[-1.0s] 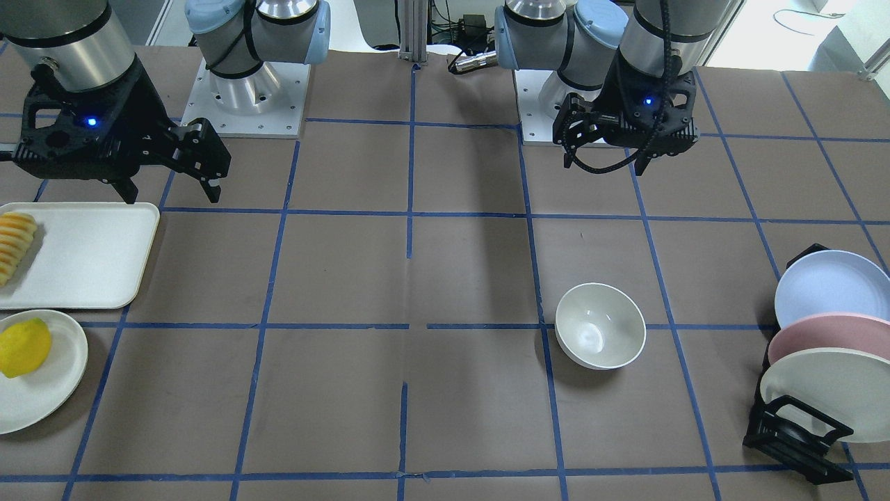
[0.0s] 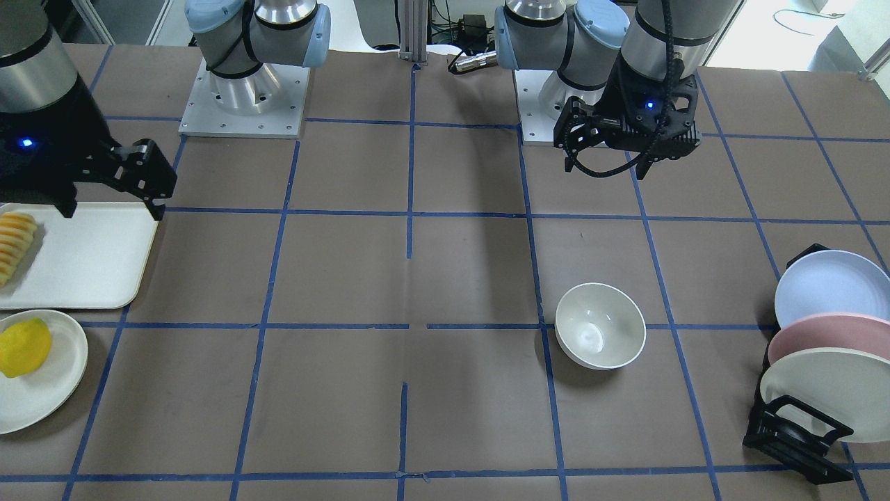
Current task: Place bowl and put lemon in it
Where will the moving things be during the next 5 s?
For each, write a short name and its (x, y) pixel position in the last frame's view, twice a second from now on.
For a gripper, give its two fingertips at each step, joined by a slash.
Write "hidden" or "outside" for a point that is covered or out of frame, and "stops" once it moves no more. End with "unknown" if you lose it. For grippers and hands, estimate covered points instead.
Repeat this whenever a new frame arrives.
white bowl: (599, 326) (599, 326) (599, 326) (599, 326) (599, 326) (598, 326) (594, 328) (520, 319) (467, 313) (428, 310) (405, 308)
yellow lemon: (24, 347) (24, 347) (24, 347) (21, 347) (16, 347) (13, 348) hidden hidden (10, 221) (126, 215) (220, 225)
robot's left gripper: (634, 176)/(569, 170) (673, 189)/(610, 186) (711, 254)/(651, 251) (699, 312)/(642, 302) (665, 337)/(617, 325) (639, 346)/(618, 341) (628, 344)/(628, 344) (576, 332)/(576, 332) (488, 323)/(488, 323) (453, 319)/(453, 319) (444, 322)/(437, 321)
robot's right gripper: (158, 219)/(77, 216) (36, 277)/outside (8, 351)/outside (50, 360)/outside (49, 352)/outside (36, 349)/outside outside outside (92, 220)/(46, 220) (220, 216)/(177, 212) (233, 221)/(190, 218)

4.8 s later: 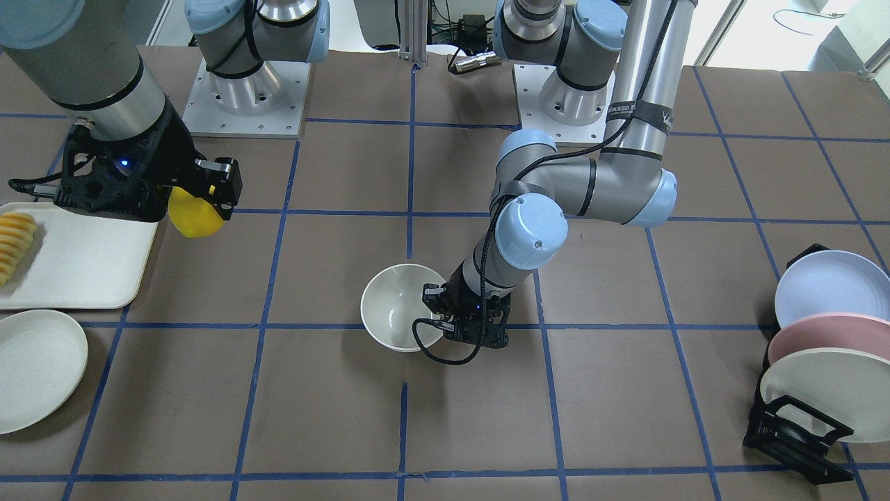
yellow lemon: (195, 212) (255, 245) (316, 279) (376, 313) (387, 316) (397, 318) (405, 320) stops
robot's left gripper: (442, 320)/(442, 320) (464, 329)/(432, 324) (548, 329)/(491, 324) (613, 297)/(551, 295) (624, 274)/(560, 272) (627, 264)/(562, 262) (625, 242)/(562, 240) (625, 223)/(562, 221) (627, 219)/(564, 217) (633, 218)/(570, 217) (653, 218)/(589, 219)
robot's right gripper: (231, 218)/(188, 214) (240, 229)/(197, 226) (320, 277)/(280, 275) (413, 309)/(378, 311) (417, 311)/(385, 314) (418, 315)/(387, 318) (422, 317)/(388, 321) (429, 310)/(376, 315) (374, 249)/(312, 249) (289, 176)/(222, 166) (278, 161)/(210, 151)

